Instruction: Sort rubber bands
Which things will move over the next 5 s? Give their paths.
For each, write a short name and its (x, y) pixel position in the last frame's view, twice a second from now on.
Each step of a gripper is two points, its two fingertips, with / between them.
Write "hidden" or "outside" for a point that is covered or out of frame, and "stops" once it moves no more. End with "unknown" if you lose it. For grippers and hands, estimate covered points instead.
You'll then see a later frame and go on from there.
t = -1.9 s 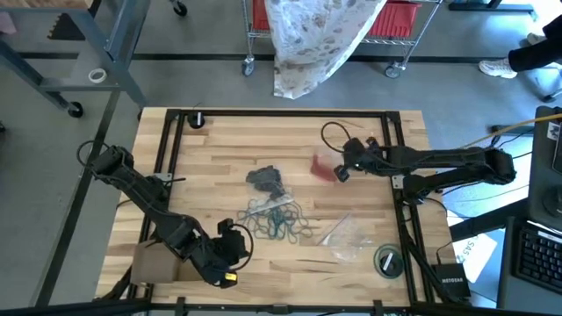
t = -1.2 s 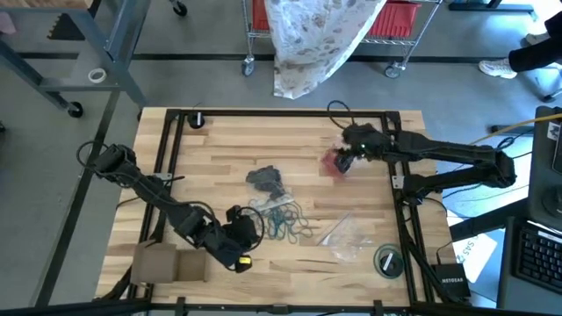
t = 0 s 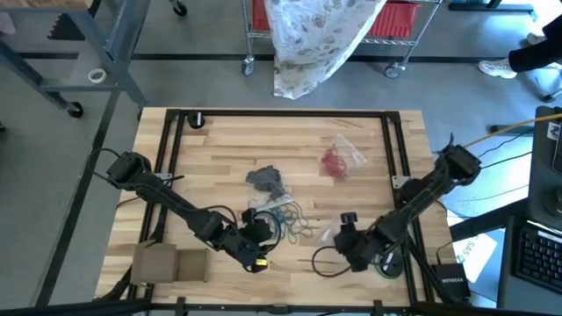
empty clear zip bag: (341, 236) (325, 234) (312, 240) stops
robot's left gripper: (273, 234)/(275, 244) (278, 236)/(280, 246) (287, 233)/(291, 241) (292, 233)/(295, 241) (290, 227)/(294, 235) (289, 228)/(293, 236) (293, 236)/(296, 243) (293, 232)/(295, 239) (288, 229)/(291, 235) stops
robot's right gripper: (340, 249)/(338, 237) (322, 246)/(322, 245) (308, 255)/(308, 255) stops

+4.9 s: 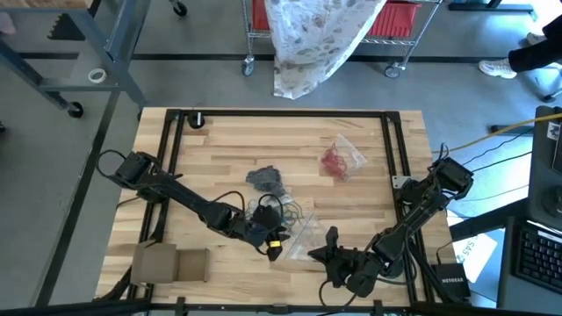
empty clear zip bag: (309, 241) (309, 241) (309, 241) (309, 241) (308, 241) (308, 241) (306, 241) (299, 234) (297, 234) (295, 231) (293, 227)
robot's right gripper: (308, 253)/(308, 253) (308, 253)/(308, 253) (308, 253)/(308, 253) (309, 253)/(309, 253) (309, 253)/(309, 253) (308, 253)/(308, 253) (307, 253)/(307, 253) (301, 245)/(301, 245) (306, 250)/(304, 241) (302, 244)/(301, 234) (303, 233)/(303, 223)

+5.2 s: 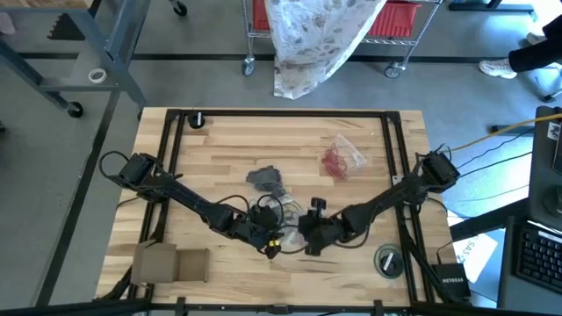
empty clear zip bag: (292, 226) (296, 231) (298, 233) (298, 236) (298, 239) (294, 239) (289, 239) (292, 241) stops
robot's right gripper: (299, 230)/(300, 221) (305, 235)/(305, 226) (304, 236)/(304, 227) (304, 236)/(304, 227) (305, 240)/(304, 230) (299, 247)/(298, 236) (294, 235)/(296, 225) (303, 242)/(304, 232) stops

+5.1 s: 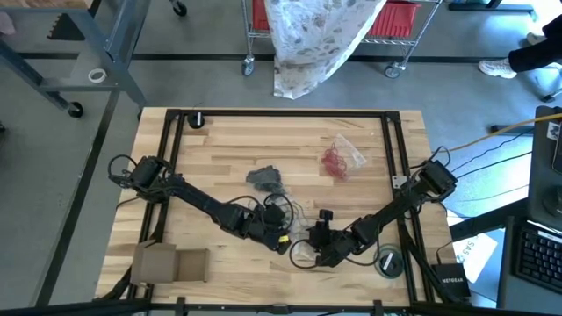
robot's left gripper: (284, 225)/(289, 231) (284, 226)/(289, 232) (283, 225)/(288, 232) (282, 231)/(287, 238) (290, 233)/(295, 239) (288, 232)/(293, 238) (291, 234)/(293, 236) (291, 236)/(291, 236) (293, 235)/(293, 235) stops
robot's right gripper: (306, 239)/(307, 230) (306, 239)/(307, 230) (306, 239)/(307, 230) (306, 239)/(307, 230) (305, 238)/(306, 229) (305, 239)/(306, 230) (303, 240)/(304, 231) (307, 247)/(307, 237) (302, 252)/(300, 241) (296, 244)/(293, 235) (300, 243)/(297, 235)

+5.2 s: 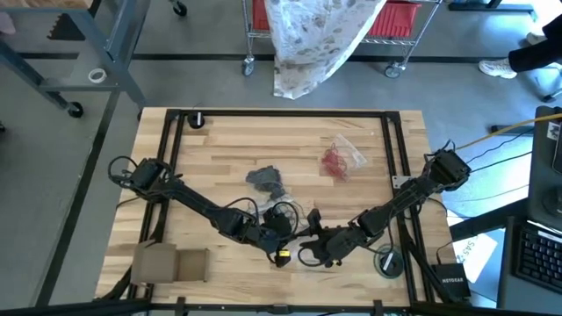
empty clear zip bag: (297, 246) (297, 246) (298, 251) (299, 260) (301, 263) (302, 256) (303, 248) (307, 239) (316, 241) (315, 238) (314, 235)
robot's left gripper: (296, 237)/(296, 237) (296, 237)/(296, 237) (296, 237)/(296, 237) (297, 236)/(297, 236) (295, 234)/(295, 234) (287, 225)/(290, 232) (292, 238)/(294, 245) (296, 252)/(299, 259) (289, 229)/(289, 238) (299, 234)/(297, 242) (303, 239)/(299, 247)
robot's right gripper: (300, 244)/(297, 235) (300, 244)/(297, 236) (301, 245)/(297, 237) (301, 243)/(300, 242) (301, 245)/(301, 242) (307, 262)/(305, 252) (315, 266)/(312, 257) (311, 218)/(309, 210) (316, 240)/(314, 230) (317, 232)/(316, 224) (314, 226)/(314, 217)

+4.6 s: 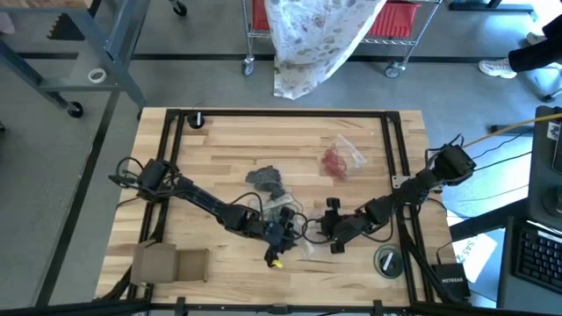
robot's left gripper: (300, 236)/(297, 244) (302, 241)/(299, 249) (303, 242)/(299, 249) (304, 242)/(299, 248) (306, 243)/(301, 249) (304, 247)/(299, 253) (305, 246)/(300, 251) (306, 246)/(301, 250) (305, 246)/(300, 251) (307, 244)/(302, 249) (302, 244)/(301, 245)

